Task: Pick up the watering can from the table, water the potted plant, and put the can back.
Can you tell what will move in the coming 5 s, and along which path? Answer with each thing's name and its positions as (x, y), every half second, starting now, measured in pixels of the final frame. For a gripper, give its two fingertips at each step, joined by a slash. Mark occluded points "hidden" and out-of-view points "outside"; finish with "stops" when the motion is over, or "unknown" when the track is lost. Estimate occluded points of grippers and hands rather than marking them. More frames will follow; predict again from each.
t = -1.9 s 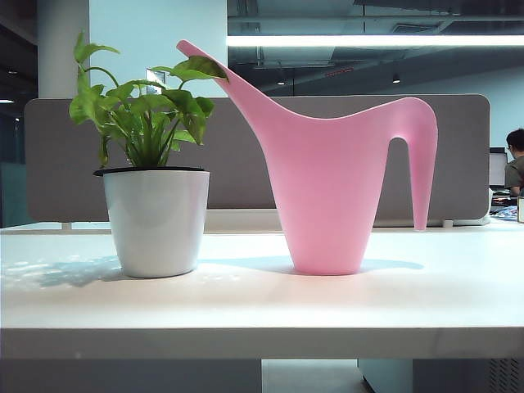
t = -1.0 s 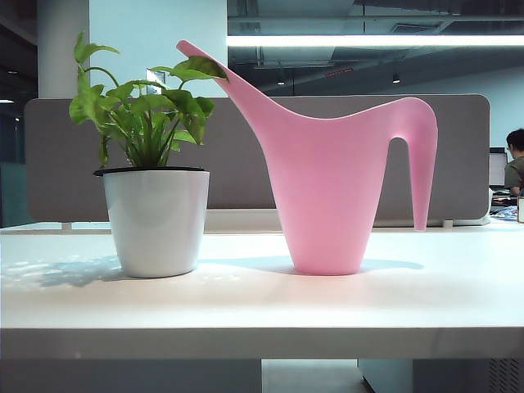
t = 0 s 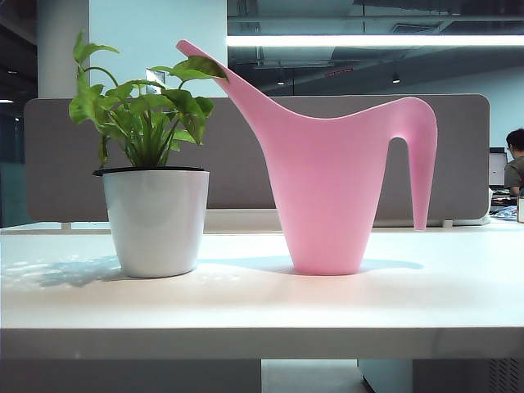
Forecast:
robot's right gripper: outside outside outside outside outside outside (521, 101)/(522, 101) (511, 137)/outside (481, 183)/(517, 182) (463, 161)/(496, 161) (419, 155)/(465, 156)

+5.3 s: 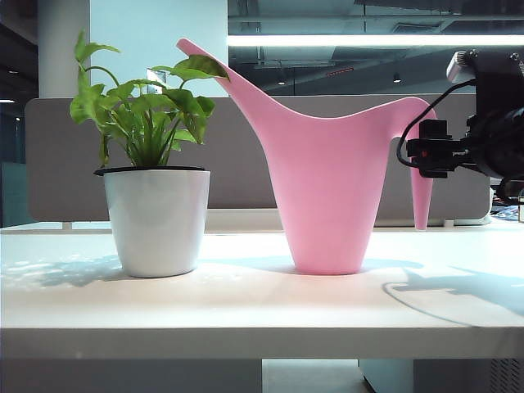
pink watering can: (324, 168) (324, 168) (326, 168) (332, 156) (346, 120) (370, 65) (384, 43) (376, 53) (371, 50) (342, 71) (314, 117)
robot's right gripper: (412, 158)/(457, 160) (399, 149)/(442, 150) (394, 152)/(425, 153) (402, 157)/(418, 157) (414, 66)/(432, 63) (429, 5)/outside outside outside outside (394, 8)/outside (383, 121)/(400, 119)

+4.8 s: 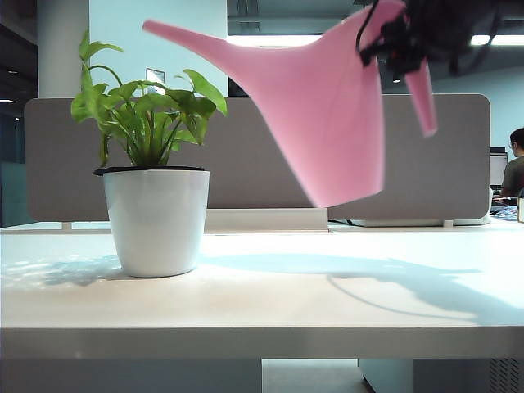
pink watering can: (319, 97) (308, 139) (299, 168) (293, 168) stops
robot's right gripper: (389, 61)/(406, 56) (376, 154)/(394, 154) (367, 149)/(401, 149) (367, 135)/(426, 135) (470, 69)/(474, 69) (490, 107)/(492, 107) (470, 157)/(471, 157) (484, 196)/(485, 196) (486, 224)/(487, 223) (505, 256)/(506, 255) (511, 244)/(512, 244)

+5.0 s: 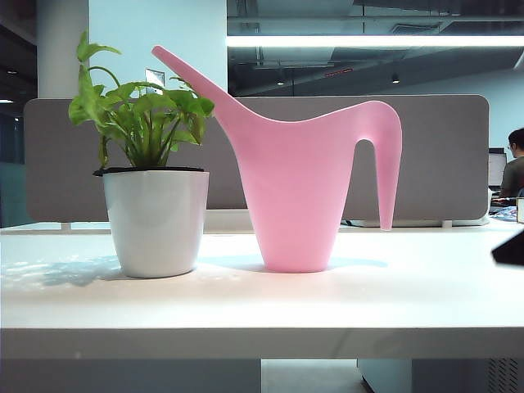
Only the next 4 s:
robot's right gripper: (509, 250)/(510, 249) outside outside outside outside outside outside outside outside

